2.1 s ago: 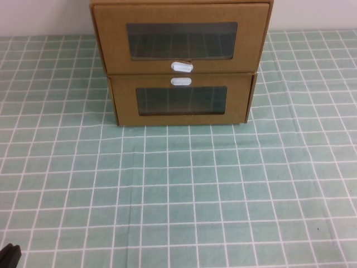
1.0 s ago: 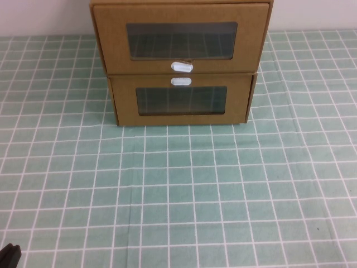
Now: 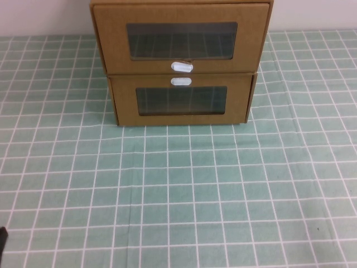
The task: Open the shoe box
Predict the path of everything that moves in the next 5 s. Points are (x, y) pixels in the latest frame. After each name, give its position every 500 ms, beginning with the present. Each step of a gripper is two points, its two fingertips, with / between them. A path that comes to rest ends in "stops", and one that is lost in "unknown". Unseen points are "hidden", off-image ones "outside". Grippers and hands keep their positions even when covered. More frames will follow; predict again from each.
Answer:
brown cardboard shoe box drawer: (182, 39) (182, 39) (182, 39) (182, 39) (182, 39) (182, 40) (183, 43) stops
right gripper: outside outside outside outside outside (274, 61)/(275, 69) (234, 64)/(234, 75) (194, 67)/(193, 82) (182, 75)/(177, 87) (186, 70)/(182, 82) (188, 63)/(185, 74)

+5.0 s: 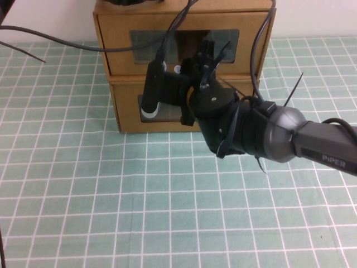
brown cardboard shoe box drawer: (184, 45) (186, 54) (188, 64) (187, 71) (185, 75) stops
right gripper: (188, 63)/(185, 74) (189, 87)/(187, 96) (191, 111)/(188, 118) (188, 107)/(178, 128) (183, 89)/(165, 130) outside outside outside outside outside outside

